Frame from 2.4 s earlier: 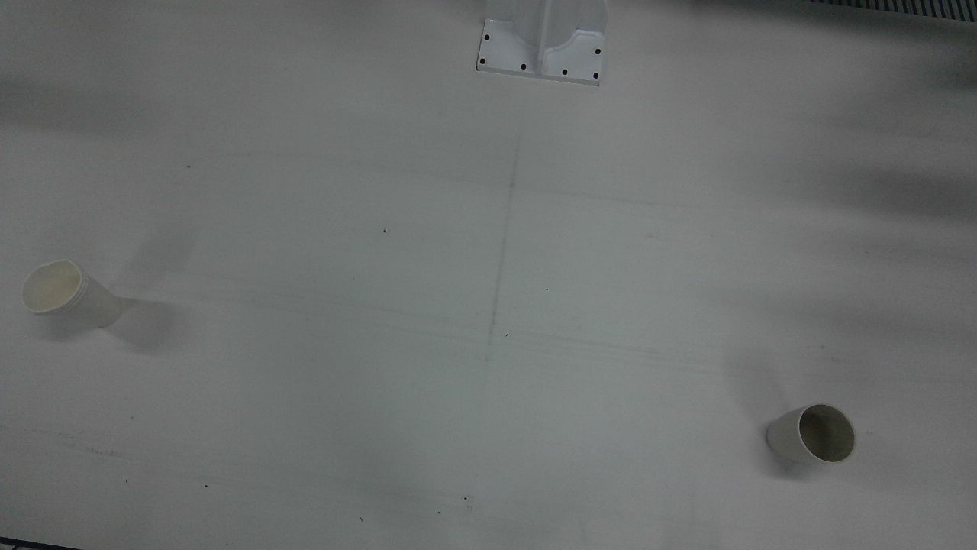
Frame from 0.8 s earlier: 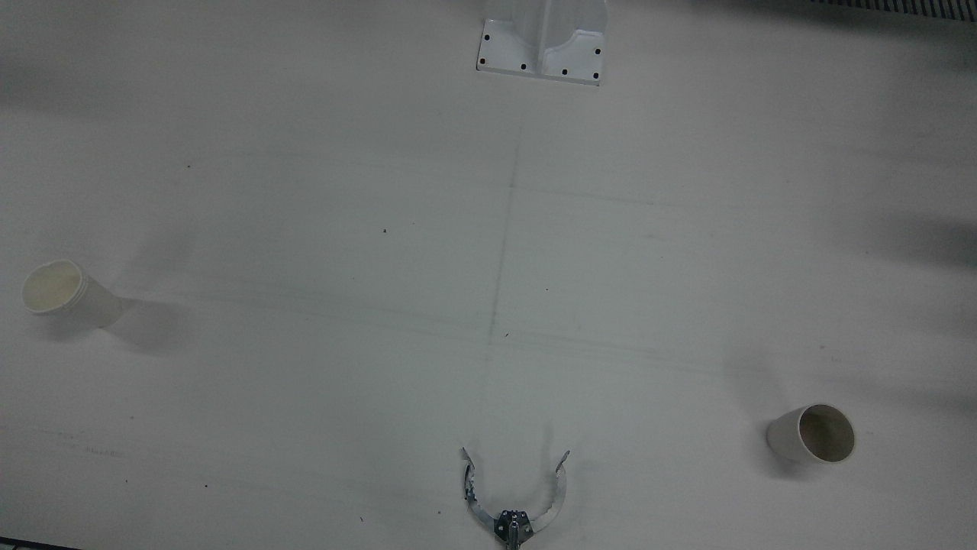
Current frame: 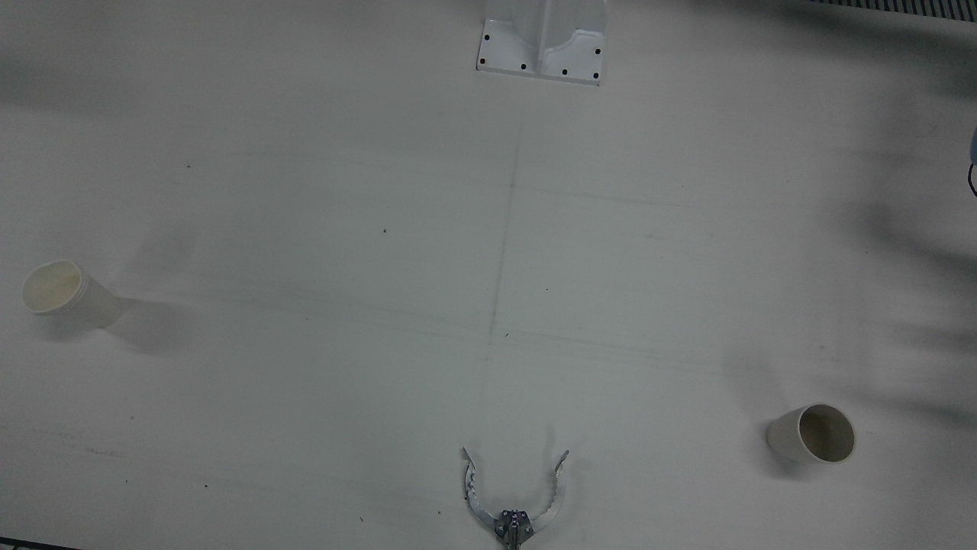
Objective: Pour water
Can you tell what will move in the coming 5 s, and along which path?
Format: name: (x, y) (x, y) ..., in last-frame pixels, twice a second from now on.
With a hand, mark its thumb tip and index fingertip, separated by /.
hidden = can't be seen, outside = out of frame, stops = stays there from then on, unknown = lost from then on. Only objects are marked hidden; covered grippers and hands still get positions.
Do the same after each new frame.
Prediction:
right robot hand: outside outside (899, 348)/(969, 522) (878, 359)/(945, 537) (852, 366)/(916, 545) (821, 369)/(879, 543) (810, 374)/(871, 546) (813, 379)/(879, 548) (806, 377)/(870, 548) (800, 376)/(861, 547) (792, 374)/(850, 543)

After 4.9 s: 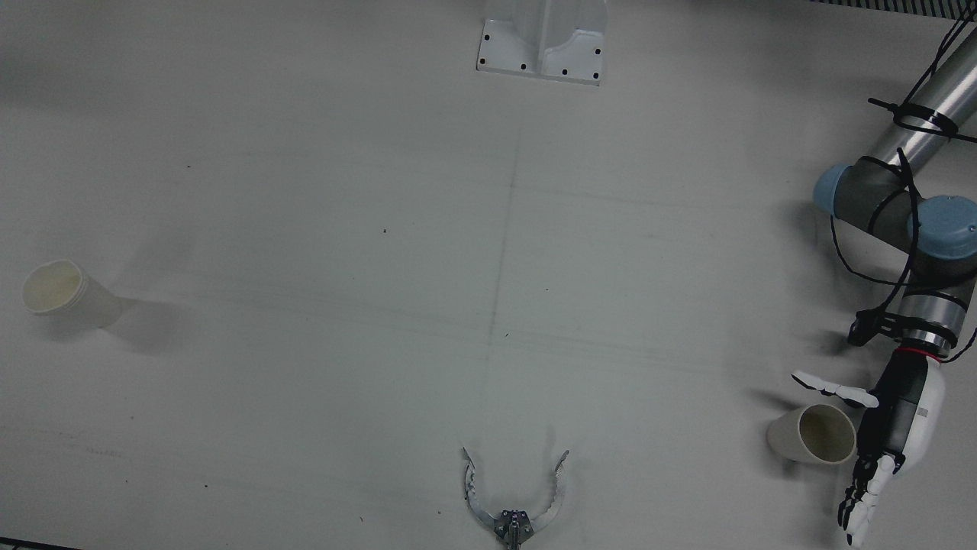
grey paper cup with dark interior: (811, 435) (809, 435) (808, 434) (809, 431) (820, 428) (838, 425) (857, 421) (867, 405) (873, 382) (876, 364) (876, 358)
right robot hand: (794, 374)/(853, 545) (782, 373)/(827, 526) (771, 371)/(801, 506) (768, 395)/(792, 473) (776, 407)/(797, 453) (792, 401)/(816, 453) (809, 396)/(836, 452) (819, 379)/(846, 438) (824, 356)/(851, 415) (827, 338)/(855, 397) (827, 332)/(855, 390)

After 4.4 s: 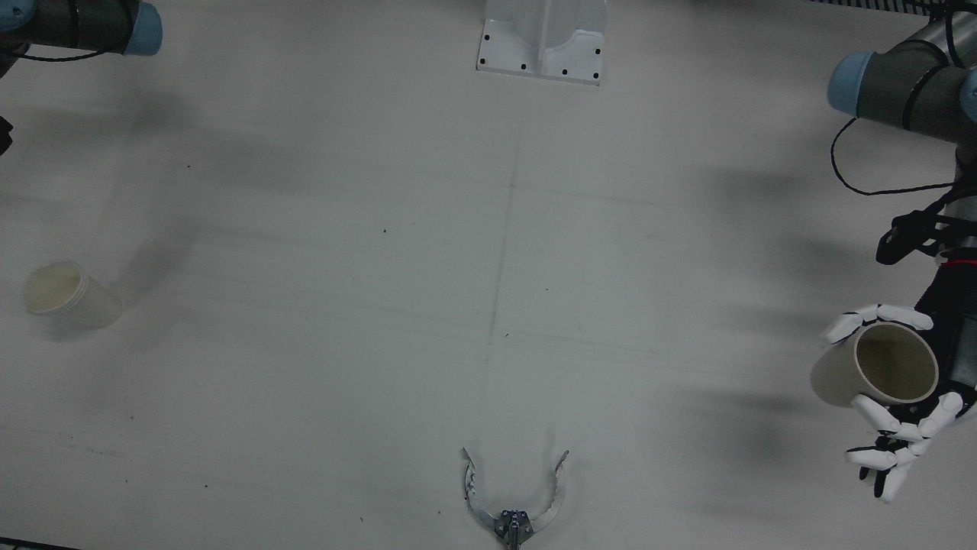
left robot hand: outside outside (43, 250)/(0, 307) (90, 249)/(0, 309) (99, 246)/(0, 309) (93, 242)/(0, 308) (90, 258)/(0, 317) (88, 272)/(0, 326) (96, 280)/(3, 326) (104, 288)/(5, 327) (108, 293)/(26, 322)

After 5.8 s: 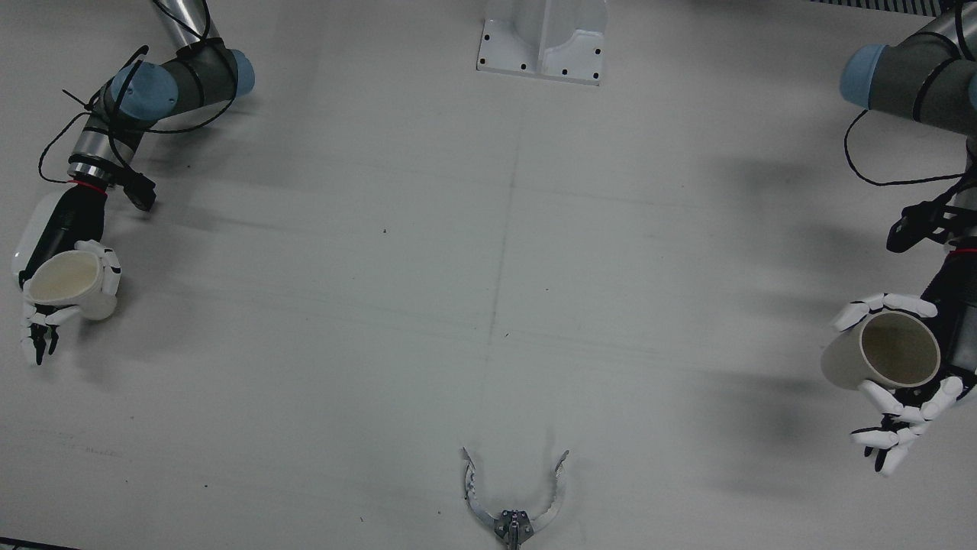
white paper cup: (72, 286) (50, 278) (29, 270) (17, 256) (31, 240) (130, 219) (222, 200) (263, 190) (316, 73) (294, 64) (273, 55)
grey paper cup with dark interior: (882, 351) (840, 334) (792, 316) (699, 285) (615, 257) (562, 238) (510, 215) (458, 161) (452, 153) stops
left robot hand: (111, 295)/(78, 310) (90, 288)/(52, 305) (68, 281)/(27, 300) (49, 264)/(12, 287) (62, 246)/(26, 272) (175, 226)/(136, 247) (279, 208)/(238, 223) (311, 206)/(277, 214) (363, 107)/(336, 90) (342, 101)/(314, 82) (320, 95)/(293, 74)
right robot hand: (838, 327)/(862, 383) (798, 309)/(816, 365) (753, 289)/(764, 344) (664, 257)/(668, 309) (584, 227)/(581, 278) (535, 206)/(527, 259) (488, 181)/(473, 234) (457, 124)/(420, 176) (452, 116)/(412, 168) stops

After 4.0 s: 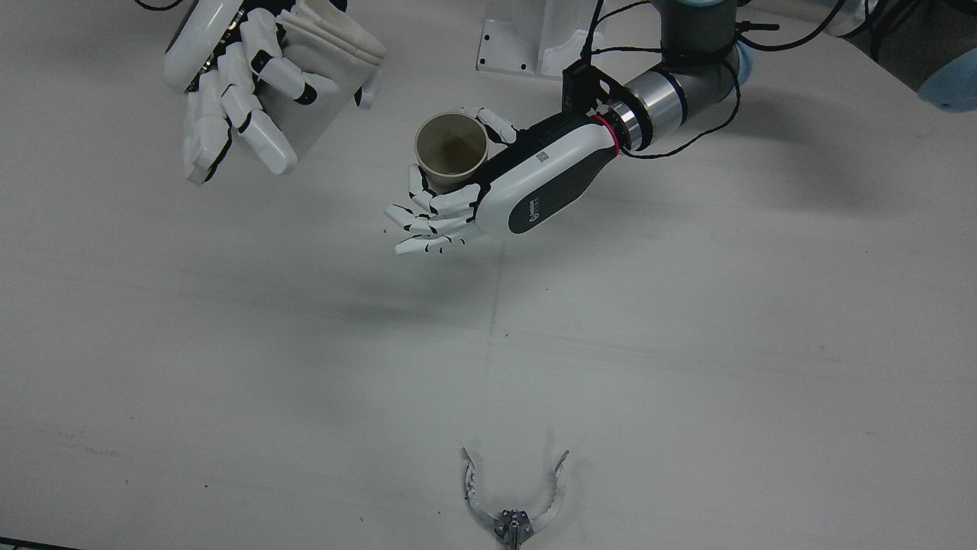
white paper cup: (316, 73) (294, 64) (273, 55) (252, 49) (233, 57) (215, 65) (184, 72) (76, 83) (50, 127) (24, 171) (18, 191)
grey paper cup with dark interior: (452, 153) (451, 153) (451, 153) (451, 152) (452, 150) (454, 148) (457, 149) (499, 180) (672, 280) (845, 380) hidden
left robot hand: (363, 107)/(336, 90) (342, 101)/(314, 82) (320, 95)/(293, 74) (299, 91)/(271, 69) (280, 99)/(252, 81) (261, 106)/(232, 93) (231, 113)/(200, 104) (136, 115)/(85, 115) (104, 152)/(50, 170) (73, 189)/(15, 225) (65, 206)/(7, 247)
right robot hand: (452, 116)/(412, 168) (452, 116)/(412, 168) (452, 116)/(412, 168) (452, 116)/(412, 168) (454, 113)/(414, 166) (455, 111)/(415, 164) (457, 110)/(418, 164) (490, 142)/(461, 200) (649, 247)/(641, 305) (808, 352)/(822, 409) outside

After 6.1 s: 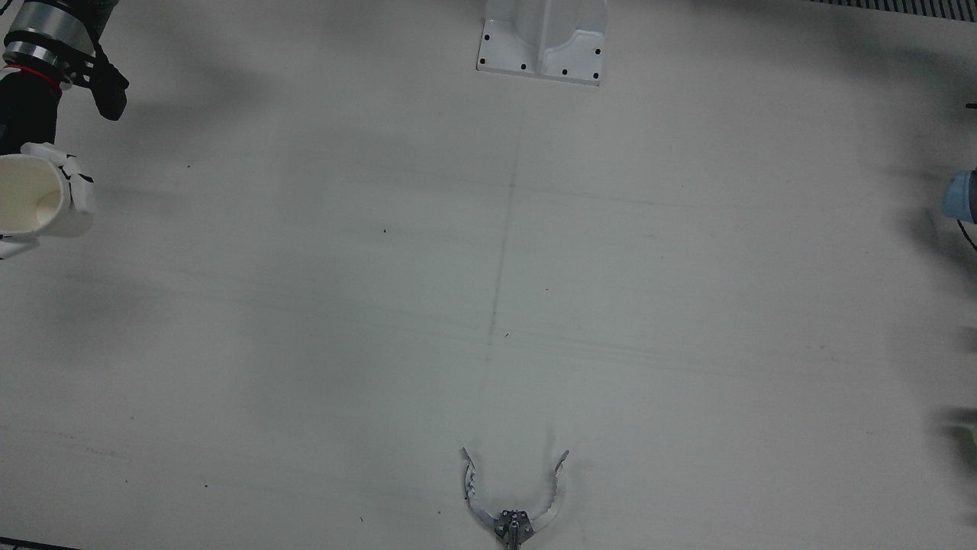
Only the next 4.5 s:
white paper cup: (35, 196) (43, 198) (50, 201) (58, 203) (60, 204) (62, 205) (63, 205) (64, 206) (104, 244) (161, 299)
left robot hand: (85, 211)/(35, 243) (95, 212)/(45, 244) (105, 213)/(55, 246) (115, 214)/(65, 247) (118, 215)/(68, 248) (120, 215)/(70, 249) (121, 216)/(71, 250) (122, 217)/(72, 250) (137, 230)/(81, 267) (158, 248)/(95, 291)

